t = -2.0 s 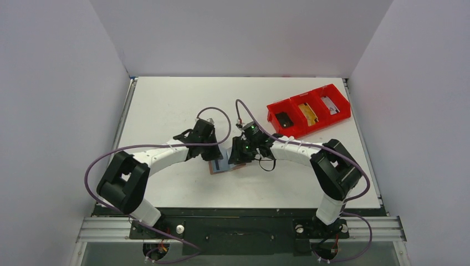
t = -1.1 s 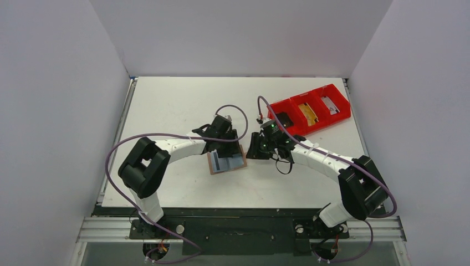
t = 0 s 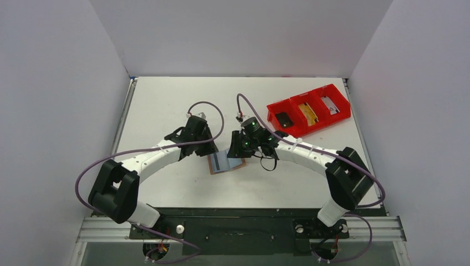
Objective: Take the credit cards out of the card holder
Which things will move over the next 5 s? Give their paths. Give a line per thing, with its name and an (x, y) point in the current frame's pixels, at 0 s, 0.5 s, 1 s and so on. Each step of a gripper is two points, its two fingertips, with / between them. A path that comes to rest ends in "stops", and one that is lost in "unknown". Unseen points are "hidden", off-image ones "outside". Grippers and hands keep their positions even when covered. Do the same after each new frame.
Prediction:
robot's left gripper: (215, 151)/(218, 151) (215, 157)/(215, 157) (214, 160)/(214, 160) (216, 158)/(216, 158) stops

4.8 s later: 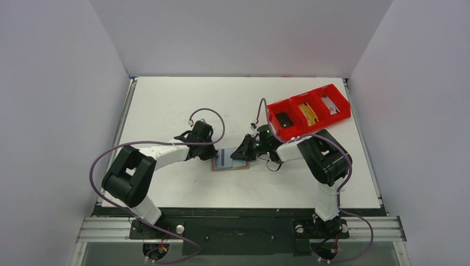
robot's left gripper: (217, 156)/(217, 156) (217, 156)/(217, 156) (218, 156)/(218, 156) (218, 156)/(218, 156) (218, 156)/(218, 156) (218, 156)/(218, 156) (217, 157)/(217, 157) (219, 161)/(219, 161) (226, 157)/(226, 157) stops

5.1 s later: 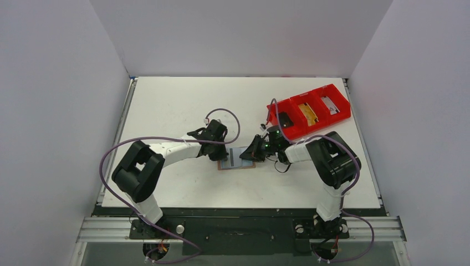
silver card with black stripe: (235, 157) (237, 157) (237, 157) (237, 157) (241, 157) (249, 156) (252, 153) (254, 144) (278, 122) (306, 103) (330, 99)
robot's left gripper: (226, 159)/(226, 159) (227, 158)/(227, 158) (227, 158)/(227, 158) (227, 158)/(227, 158) (227, 158)/(227, 158) (227, 158)/(227, 158) (225, 158)/(225, 158) (225, 148)/(225, 148) (220, 145)/(227, 144) (219, 142)/(227, 141) (215, 139)/(223, 137)
robot's right gripper: (241, 157)/(241, 157) (243, 158)/(243, 158) (243, 155)/(243, 156) (241, 156)/(242, 157) (243, 156)/(243, 156) (252, 155)/(252, 155) (254, 152)/(254, 152) (255, 143)/(255, 143) (268, 127)/(268, 127) (307, 93)/(307, 93) (336, 86)/(336, 86)

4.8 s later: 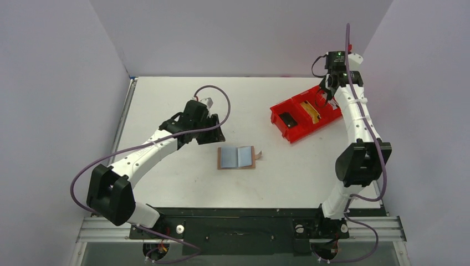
robot's left gripper: (217, 140)/(224, 139) (215, 139)/(223, 138) (217, 140)/(225, 138) (218, 137)/(226, 136) (220, 139)/(228, 137) (207, 148)/(214, 146) (204, 145)/(211, 142) (202, 144)/(209, 141) (206, 151)/(212, 148) (219, 152)/(223, 151) (223, 152)/(227, 150)
robot's right gripper: (328, 89)/(328, 89) (351, 88)/(351, 88) (339, 91)/(339, 91) (334, 90)/(337, 93) (315, 85)/(321, 90) (251, 124)/(258, 126) (229, 157)/(236, 158) (225, 154)/(232, 154) (230, 154)/(230, 154) stops

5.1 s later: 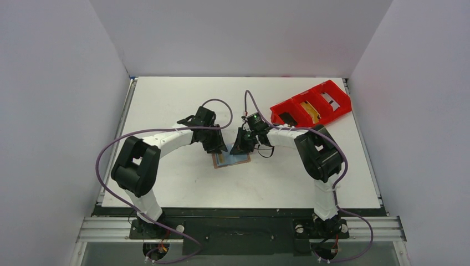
robot's left gripper: (223, 152)/(227, 150) (222, 152)/(226, 150) (223, 154)/(227, 152) (220, 155)/(225, 153) (222, 155)/(226, 154) (225, 156)/(225, 156) (225, 155)/(225, 155) (231, 150)/(234, 149) (239, 144)/(245, 142) (248, 145)/(255, 143) (243, 153)/(251, 152)
robot's right gripper: (230, 154)/(230, 154) (230, 154)/(230, 154) (230, 154)/(230, 154) (230, 154)/(230, 154) (230, 154)/(230, 154) (230, 154)/(230, 154) (233, 144)/(236, 146) (239, 139)/(243, 141) (252, 136)/(257, 138) (260, 137)/(264, 139) (260, 139)/(264, 141)

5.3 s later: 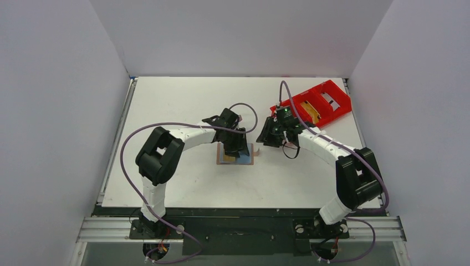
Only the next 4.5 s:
robot's left gripper: (241, 156)/(249, 155) (245, 152)/(253, 150) (228, 141)/(235, 139) (225, 149)/(225, 149) (223, 151)/(223, 151) (224, 153)/(224, 153) stops
robot's right gripper: (257, 141)/(261, 143) (256, 139)/(261, 141) (244, 137)/(248, 138) (232, 147)/(234, 148) (232, 148)/(234, 149) (232, 149)/(235, 151) stops

